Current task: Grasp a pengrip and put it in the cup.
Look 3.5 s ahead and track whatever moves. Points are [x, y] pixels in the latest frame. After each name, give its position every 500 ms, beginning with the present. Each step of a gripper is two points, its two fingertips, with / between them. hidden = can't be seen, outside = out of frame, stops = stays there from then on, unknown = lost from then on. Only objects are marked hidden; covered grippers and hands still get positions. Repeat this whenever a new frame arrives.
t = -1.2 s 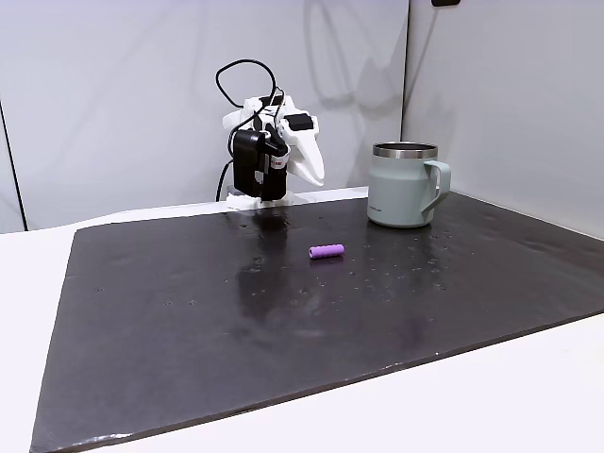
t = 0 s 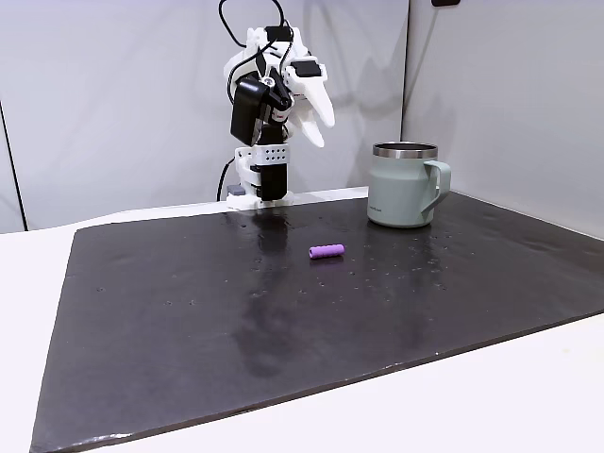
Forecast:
purple pen grip: [327, 251] [327, 251] [327, 251] [327, 240] [331, 222] [353, 176] [374, 129] [392, 93]
white robot gripper: [331, 126]/[321, 146] [328, 169]/[317, 179] [325, 238]/[315, 228] [321, 236]/[316, 229] [324, 226]/[322, 220] [348, 178]/[345, 174] [372, 131]/[368, 128] [392, 93]/[386, 91]

